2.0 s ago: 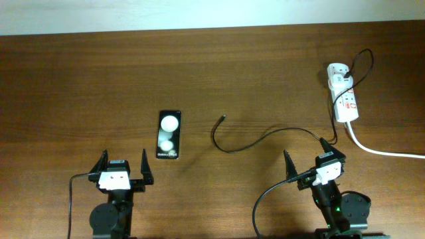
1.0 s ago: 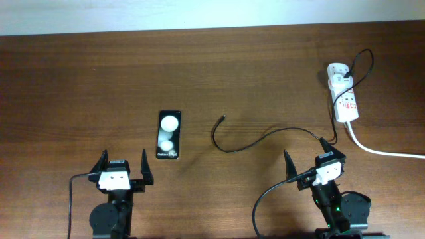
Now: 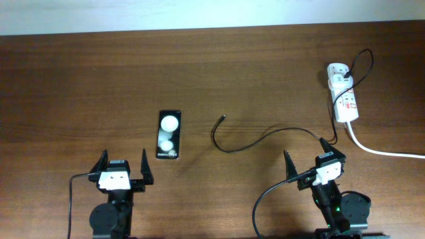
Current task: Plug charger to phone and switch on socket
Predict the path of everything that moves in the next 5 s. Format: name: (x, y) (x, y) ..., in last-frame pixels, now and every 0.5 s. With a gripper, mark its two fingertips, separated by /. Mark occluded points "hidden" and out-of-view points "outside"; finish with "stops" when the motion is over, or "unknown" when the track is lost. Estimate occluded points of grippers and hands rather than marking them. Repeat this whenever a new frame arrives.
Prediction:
robot's left gripper: (107, 152)/(143, 150) (107, 152)/(143, 150) (107, 152)/(143, 150) (111, 147)/(147, 148) (110, 114)/(147, 118) (115, 87)/(150, 90) (139, 100)/(170, 103) (151, 117)/(180, 119) (155, 128)/(184, 129) (153, 137)/(182, 138) (157, 139)/(186, 140)

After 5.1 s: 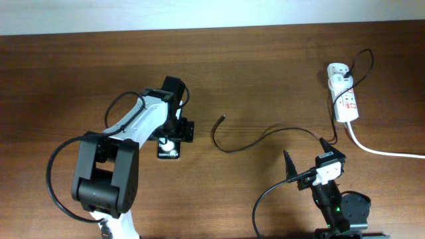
black Galaxy phone: (169, 135) (169, 135) (171, 135) (172, 135) (173, 133) (174, 130) stops
robot's left gripper: (158, 139)/(187, 140) (157, 139)/(185, 138) (157, 139)/(186, 138) (160, 138)/(184, 139) (162, 137)/(184, 138) (163, 130)/(186, 131) (162, 128)/(189, 128) (163, 129)/(189, 129) (163, 128)/(189, 127) (165, 128)/(187, 127) (164, 125)/(186, 125)

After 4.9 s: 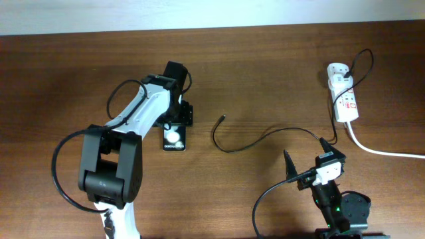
black Galaxy phone: (175, 127) (175, 128) (175, 129) (175, 130) (175, 130) (176, 123) (177, 109) (181, 107) (184, 104) (185, 100) (192, 98)
robot's left gripper: (164, 124)/(186, 124) (164, 123)/(187, 123) (164, 128)/(187, 128) (164, 130)/(187, 130) (165, 130)/(187, 130) (166, 119)/(188, 119) (166, 104)/(189, 103) (175, 106)/(197, 104) (170, 104)/(189, 94) (182, 103)/(197, 90) (189, 104)/(202, 87)

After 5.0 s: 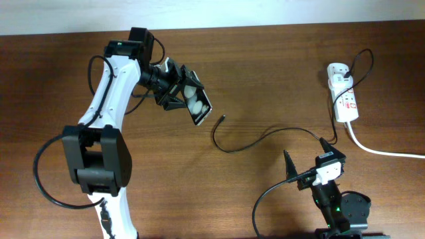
black Galaxy phone: (192, 98) (194, 95) (196, 92) (197, 89) (197, 88) (197, 88) (197, 88) (197, 88) (197, 88) (194, 89) (184, 95)
robot's left gripper: (189, 104)/(202, 87) (195, 102)/(205, 82) (195, 99)/(202, 76) (195, 98)/(200, 74) (194, 98)/(199, 74) (194, 98)/(199, 74) (194, 98)/(199, 73) (194, 98)/(199, 73) (194, 98)/(199, 73) (191, 99)/(198, 75) (179, 106)/(187, 84)
robot's right gripper: (286, 150)/(320, 139) (286, 150)/(320, 139) (286, 150)/(320, 139) (286, 150)/(320, 139) (286, 150)/(320, 139) (286, 150)/(319, 139) (319, 122)/(352, 120) (320, 109)/(332, 106) (317, 102)/(324, 98) (285, 110)/(305, 111) (260, 107)/(276, 109)

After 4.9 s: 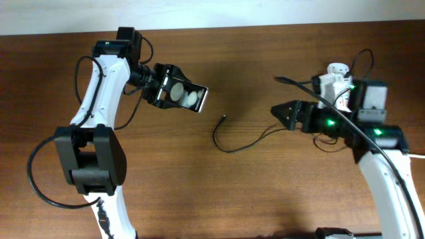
black Galaxy phone: (185, 94) (179, 98) (181, 101) (183, 104) (184, 106) (184, 106) (184, 105) (183, 104) (182, 102) (193, 105) (223, 111)
robot's left gripper: (181, 105)/(189, 83) (173, 108)/(182, 87) (175, 111)/(185, 90) (176, 113)/(186, 93) (179, 114)/(189, 94) (179, 114)/(189, 94) (179, 114)/(189, 93) (177, 111)/(188, 91) (176, 113)/(189, 88) (171, 111)/(187, 84) (158, 97)/(177, 77)
robot's right gripper: (272, 110)/(291, 111) (203, 104)/(217, 109) (187, 104)/(201, 110) (179, 101)/(191, 106) (180, 101)/(190, 106) (182, 104)/(189, 108) (184, 105)/(188, 107) (185, 104)/(185, 104) (185, 102)/(185, 102) (189, 106)/(190, 106) (225, 101)/(225, 101)

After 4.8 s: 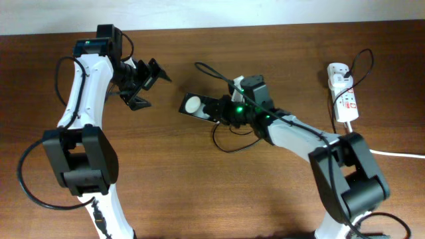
black Galaxy phone: (204, 108) (246, 113) (272, 108) (266, 82) (262, 73) (257, 69) (253, 68) (252, 68) (241, 68) (210, 65) (178, 63)
robot's left gripper: (152, 104)/(171, 81) (159, 95)/(178, 76) (180, 86)/(198, 70) (210, 72)/(221, 58) (228, 64)/(238, 47) (245, 66)/(254, 52) (253, 66)/(260, 57) (254, 60)/(256, 58) (253, 59)/(254, 58) (225, 58)/(225, 58) (184, 57)/(184, 56)
robot's right gripper: (207, 110)/(207, 110) (255, 102)/(255, 102) (279, 111)/(279, 111) (278, 84)/(278, 84) (256, 78)/(256, 78) (256, 74)/(256, 75) (251, 74)/(251, 74) (251, 72)/(251, 72) (252, 65)/(249, 75) (246, 83)/(250, 108) (233, 123)/(251, 132)

